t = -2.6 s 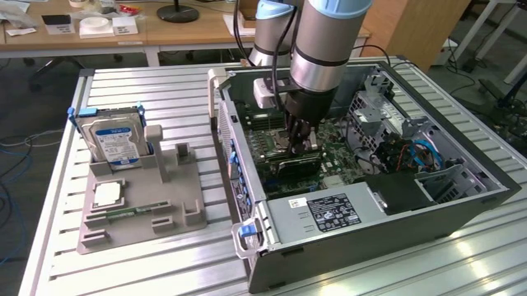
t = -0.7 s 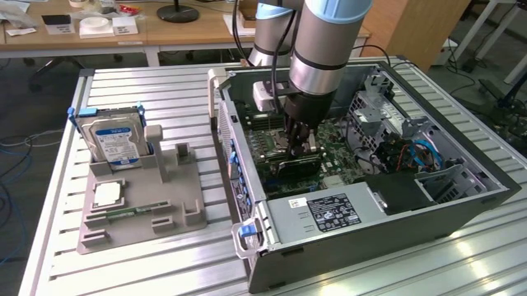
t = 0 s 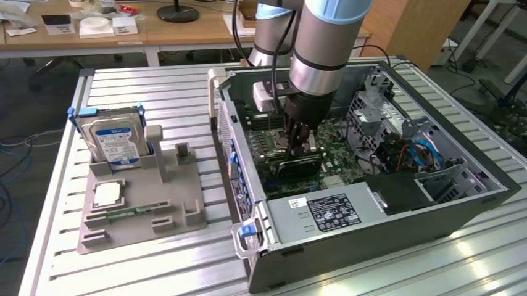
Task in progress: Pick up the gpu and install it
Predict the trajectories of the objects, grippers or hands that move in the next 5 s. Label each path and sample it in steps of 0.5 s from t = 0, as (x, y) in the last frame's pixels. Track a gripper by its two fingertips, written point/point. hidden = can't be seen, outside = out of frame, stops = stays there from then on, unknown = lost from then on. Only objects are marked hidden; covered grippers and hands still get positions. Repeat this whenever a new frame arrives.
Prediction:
black robot gripper: (287, 160)/(293, 158) (287, 160)/(293, 158) (287, 160)/(293, 158) (287, 160)/(293, 158) (287, 159)/(293, 158) (288, 158)/(294, 156) (288, 156)/(294, 155) (289, 155)/(294, 153) (289, 153)/(295, 151) (291, 149)/(297, 147) (292, 145)/(298, 143)

